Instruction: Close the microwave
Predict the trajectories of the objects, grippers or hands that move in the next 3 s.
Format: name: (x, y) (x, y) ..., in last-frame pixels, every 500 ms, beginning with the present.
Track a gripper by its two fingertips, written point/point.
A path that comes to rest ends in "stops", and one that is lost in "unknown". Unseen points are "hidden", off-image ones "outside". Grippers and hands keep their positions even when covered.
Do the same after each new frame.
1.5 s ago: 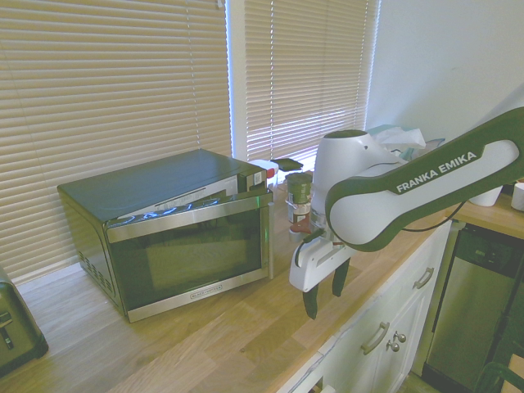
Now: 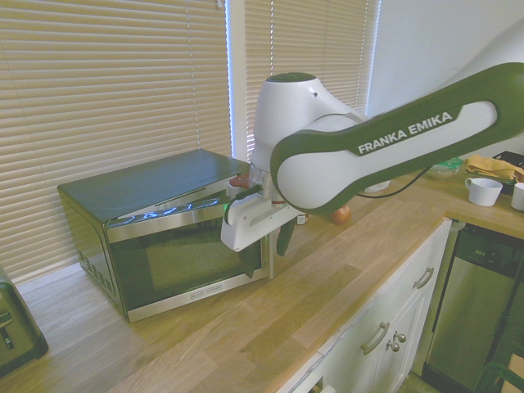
microwave door: (194, 255) (194, 254) (191, 251) (184, 247) (177, 243) stops
gripper: (278, 249)/(250, 268) (257, 230)/(228, 243) (244, 219)/(214, 229) (232, 211)/(203, 220) (239, 214)/(210, 225) (276, 238)/(249, 251) (323, 261)/(297, 275)

